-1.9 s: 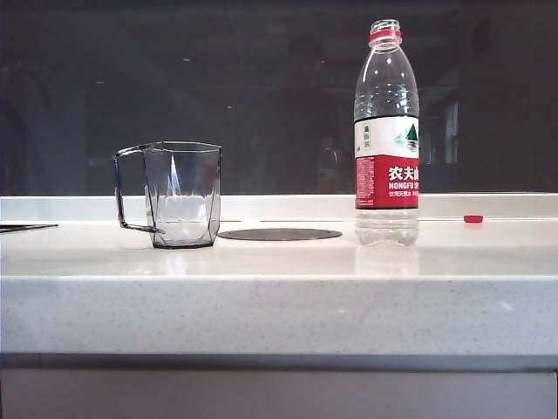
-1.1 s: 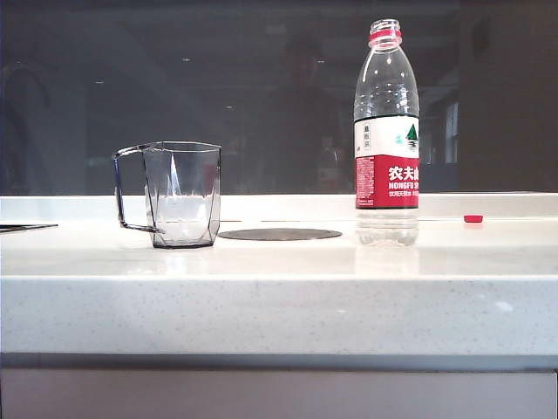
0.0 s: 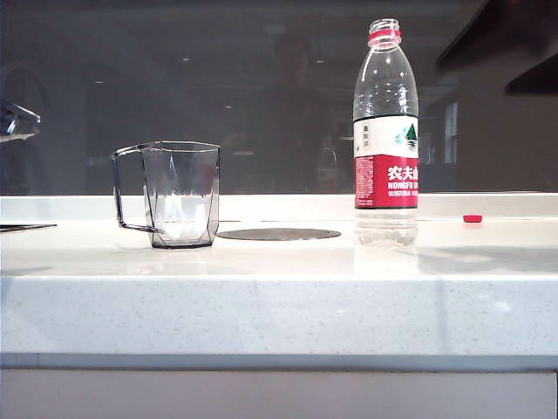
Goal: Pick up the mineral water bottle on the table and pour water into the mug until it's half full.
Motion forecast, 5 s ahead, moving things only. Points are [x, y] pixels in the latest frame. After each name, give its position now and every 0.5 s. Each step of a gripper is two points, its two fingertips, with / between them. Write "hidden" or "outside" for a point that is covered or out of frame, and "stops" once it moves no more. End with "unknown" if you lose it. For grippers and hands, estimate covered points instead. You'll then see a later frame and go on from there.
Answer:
clear water bottle with red and white label: [386, 136] [386, 136] [386, 136] [386, 136] [387, 136] [389, 136] [353, 119] [308, 123] [299, 123] [305, 125] [310, 127]
robot's left gripper: [14, 121]/[14, 121] [14, 121]/[14, 121] [14, 121]/[14, 121] [14, 121]/[14, 121] [14, 121]/[14, 121] [13, 121]/[13, 121] outside outside outside stops
robot's right gripper: [449, 55]/[519, 78] [374, 150]/[445, 157] [354, 181]/[421, 187] [344, 168]/[406, 175] [350, 167]/[397, 172] [356, 168]/[391, 172] [345, 154]/[379, 151] [294, 165]/[319, 147] [308, 161]/[323, 133] [319, 163]/[325, 131] [326, 158]/[329, 125]

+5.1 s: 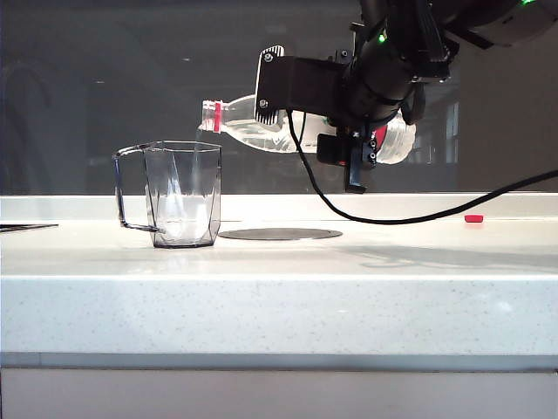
clear water bottle with red and white label: [311, 127] [314, 127] [316, 127] [316, 120] [315, 110] [315, 106] [316, 103] [324, 94] [343, 75] [370, 101] [397, 129]
robot's right gripper: [326, 156]/[329, 123] [329, 154]/[329, 121] [333, 151]/[332, 117] [332, 145]/[331, 111] [330, 131]/[330, 96] [330, 131]/[330, 97] [328, 131]/[329, 97] [322, 137]/[332, 105] [325, 109]/[359, 100] [370, 141]/[403, 147] [377, 168]/[408, 174]

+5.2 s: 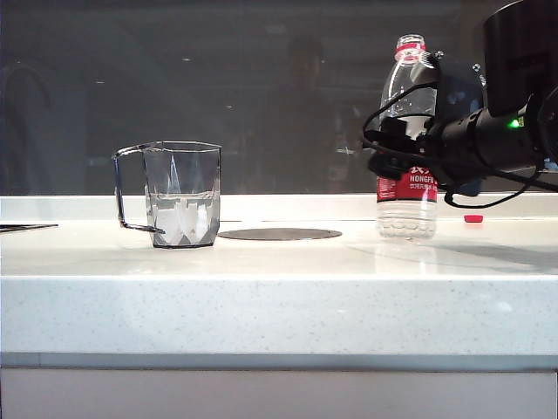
robot's right gripper: [376, 167]/[409, 174] [378, 187]/[439, 201] [400, 151]/[464, 173] [452, 54]/[454, 55] [461, 47]/[461, 47] [466, 45]/[466, 45] [474, 53]/[474, 53] outside outside outside outside

